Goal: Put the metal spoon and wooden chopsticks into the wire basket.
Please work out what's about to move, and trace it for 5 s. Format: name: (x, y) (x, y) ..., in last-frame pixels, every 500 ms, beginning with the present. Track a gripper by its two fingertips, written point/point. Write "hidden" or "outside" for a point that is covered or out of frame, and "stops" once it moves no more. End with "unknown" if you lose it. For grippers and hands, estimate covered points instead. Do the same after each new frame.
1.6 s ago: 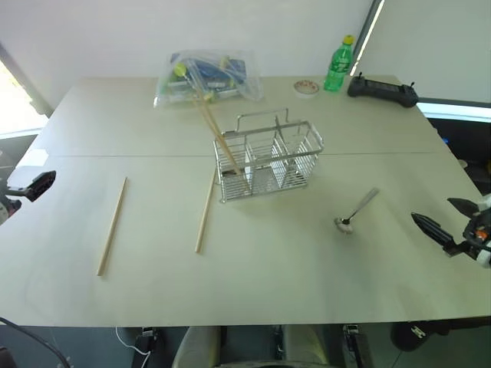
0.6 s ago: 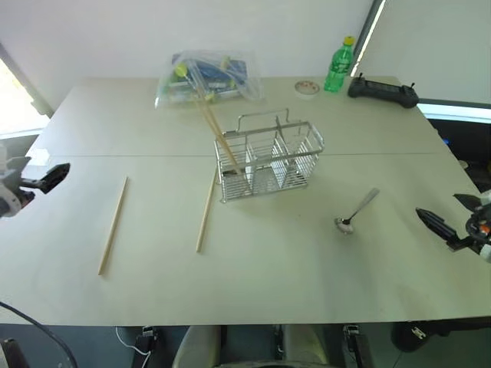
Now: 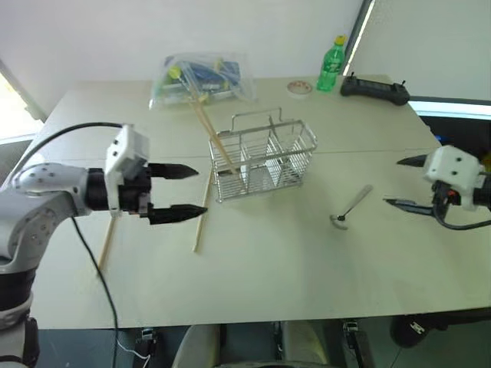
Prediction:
metal spoon: (355, 212) (355, 212) (355, 212) (355, 212) (352, 212) (347, 212) (341, 207) (324, 192) (322, 112) (301, 99) (284, 143)
left gripper: (199, 173)/(209, 209) (211, 184)/(217, 224) (223, 194)/(225, 239) (231, 200)/(230, 246) (233, 196)/(233, 242) (234, 191)/(235, 237) (231, 182)/(233, 227) (224, 163)/(227, 205) (221, 144)/(226, 186) (221, 138)/(227, 179) (215, 130)/(224, 170)
right gripper: (396, 163)/(383, 199) (371, 178)/(372, 212) (346, 194)/(360, 225) (332, 207)/(354, 232) (336, 215)/(350, 227) (339, 216)/(344, 222) (333, 209)/(336, 213) (317, 189)/(317, 193) (319, 104)/(318, 109) (306, 85)/(298, 91) (321, 101)/(293, 118)

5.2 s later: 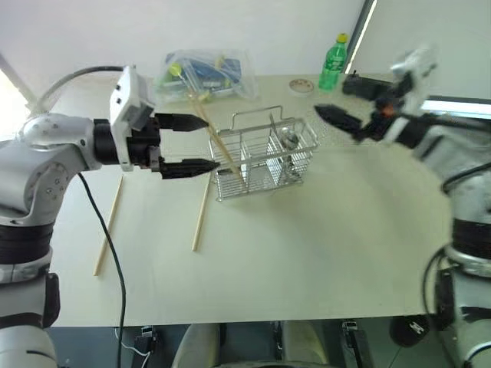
wooden chopstick: (112, 226) (112, 226) (112, 226) (112, 226) (112, 226) (111, 225) (128, 173) (174, 77) (226, 66) (248, 106) (249, 135)
left gripper: (209, 124)/(220, 164) (119, 115)/(149, 135) (111, 172)/(137, 176) (120, 180)/(147, 182) (116, 180)/(140, 182) (116, 183)/(131, 184) (128, 134)/(133, 136) (160, 33)/(166, 34) (223, 12)/(229, 13) (255, 40)/(265, 44) (230, 21)/(248, 24)
right gripper: (343, 83)/(314, 107) (332, 142)/(318, 181) (324, 170)/(311, 209) (323, 178)/(307, 215) (326, 179)/(308, 215) (328, 178)/(310, 213) (330, 181)/(313, 215) (335, 181)/(317, 214) (343, 179)/(321, 211) (348, 175)/(324, 206) (345, 173)/(322, 203)

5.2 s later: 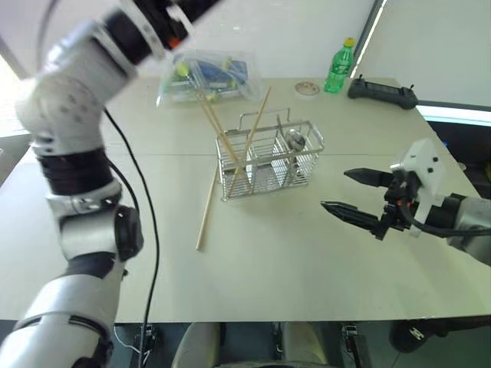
left gripper: (213, 0)/(234, 0) (140, 78)/(167, 84) (175, 143)/(198, 146) (183, 161)/(205, 164) (190, 180)/(211, 183) (195, 184)/(216, 188) (199, 184)/(219, 187) (201, 184)/(221, 187) (203, 186)/(222, 189) (200, 186)/(209, 186) (199, 187)/(206, 188)
right gripper: (343, 173)/(320, 202) (338, 173)/(316, 201) (338, 174)/(315, 202) (339, 178)/(314, 204) (340, 182)/(314, 207) (339, 182)/(313, 208) (340, 184)/(314, 208) (341, 184)/(314, 207) (341, 182)/(314, 205) (342, 180)/(314, 203) (341, 178)/(314, 202)

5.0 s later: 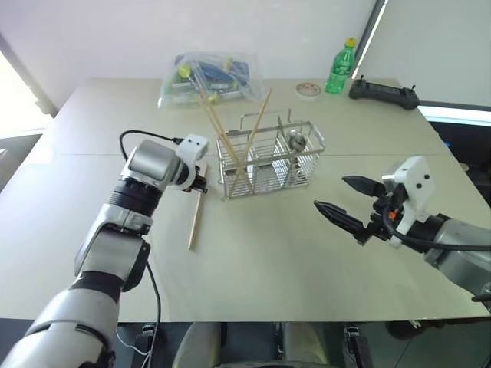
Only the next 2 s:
wooden chopstick: (198, 206) (183, 197) (175, 189) (158, 68) (190, 32)
left gripper: (199, 187)/(206, 188) (188, 178)/(194, 179) (176, 167)/(183, 168) (139, 48)/(146, 48) (166, 0)/(174, 0)
right gripper: (341, 178)/(314, 202) (338, 182)/(313, 208) (335, 186)/(313, 215) (332, 182)/(312, 212) (332, 180)/(311, 209)

